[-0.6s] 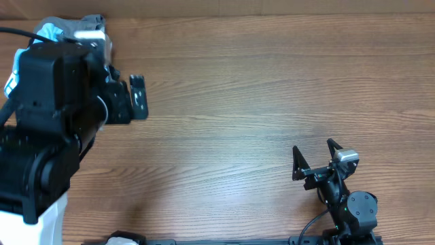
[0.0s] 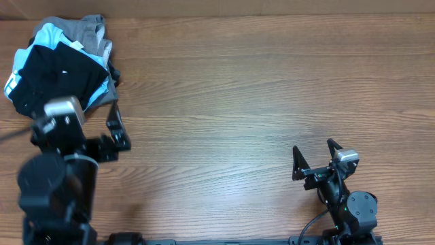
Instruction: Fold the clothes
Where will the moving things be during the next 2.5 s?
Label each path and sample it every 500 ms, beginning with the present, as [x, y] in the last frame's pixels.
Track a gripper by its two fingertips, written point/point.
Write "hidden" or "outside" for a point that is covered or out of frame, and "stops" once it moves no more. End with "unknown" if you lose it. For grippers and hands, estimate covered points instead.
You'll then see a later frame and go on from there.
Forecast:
robot's left gripper: [63, 113]/[112, 104] [91, 145]/[133, 140] [109, 145]/[146, 143] stops

